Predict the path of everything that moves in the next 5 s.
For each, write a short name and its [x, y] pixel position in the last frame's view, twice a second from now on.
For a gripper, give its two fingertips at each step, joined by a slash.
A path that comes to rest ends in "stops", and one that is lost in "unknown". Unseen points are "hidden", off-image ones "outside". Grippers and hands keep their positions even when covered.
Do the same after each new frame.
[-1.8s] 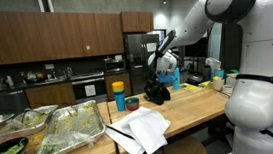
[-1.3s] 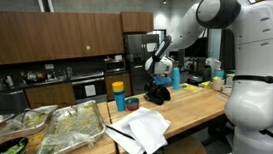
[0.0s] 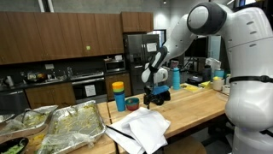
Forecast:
gripper: [157, 105]/[149, 109] [157, 108]/[148, 112] [157, 109]/[150, 113] [155, 112]/[153, 113] [153, 112]/[153, 112] [149, 110]/[149, 110] [146, 108]/[146, 108] [146, 108]/[146, 108] [146, 106]/[145, 106] [144, 106]/[144, 106] [143, 107]/[142, 107]

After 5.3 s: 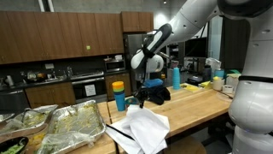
white cloth with black strap: [140, 130] [140, 131] [140, 133] [140, 134] [140, 135] [139, 135] [138, 134] [137, 131] [136, 128] [138, 123] [144, 113]
gripper: [142, 108]/[141, 108] [141, 110]/[140, 110] [140, 113]/[140, 113] [138, 118]/[138, 118] [135, 124]/[134, 124] [134, 127]/[134, 127] [134, 127]/[134, 127] [136, 116]/[136, 116] [138, 110]/[138, 110] [141, 103]/[141, 103] [149, 92]/[149, 92]

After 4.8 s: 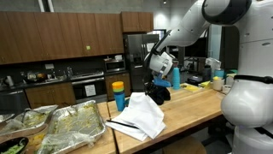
white cloth with black strap: [139, 117] [150, 108] [157, 103] [158, 103] [158, 108] [158, 110] stops
gripper: [146, 96]/[145, 96] [155, 88]/[155, 88] [162, 84]/[162, 84] [156, 86]/[156, 86] [150, 94]/[150, 94] [150, 97]/[149, 97] [154, 95]/[147, 95] [157, 92]/[148, 92] [164, 88]/[155, 88] [168, 90]/[159, 90] [173, 93]/[166, 95]

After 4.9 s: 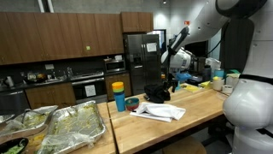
white cloth with black strap: [159, 111] [159, 111] [159, 111] [159, 111] [159, 111] [159, 111] [159, 111] [160, 111] [161, 110] [163, 110] [173, 107]
gripper: [173, 93]/[166, 95] [173, 93]/[166, 96] [176, 97]/[169, 100] [176, 100]/[170, 104] [177, 102]/[171, 105] [176, 104]/[170, 108] [177, 107]/[173, 109] [175, 107]/[175, 107] [175, 106]/[175, 106] [178, 105]/[178, 105] [187, 101]/[186, 101]

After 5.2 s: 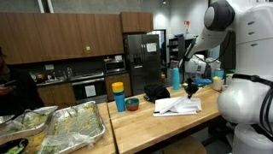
white cloth with black strap: [177, 106] [182, 104] [186, 101] [190, 99] [193, 95] [196, 92] [196, 91] [196, 89] [197, 88] [198, 88] [199, 89]
gripper: [189, 99]/[189, 99] [191, 94]/[191, 94] [195, 91]/[195, 91] [199, 90]/[198, 90] [201, 86]/[201, 86] [204, 81]/[204, 81] [203, 80]/[202, 80] [202, 78]/[202, 78] [203, 77]/[203, 77] [205, 74]/[205, 74] [205, 73]/[200, 74]

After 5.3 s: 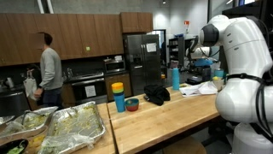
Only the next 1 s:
gripper: [202, 72]/[194, 72] [191, 73]/[182, 74] [191, 78]/[181, 77]

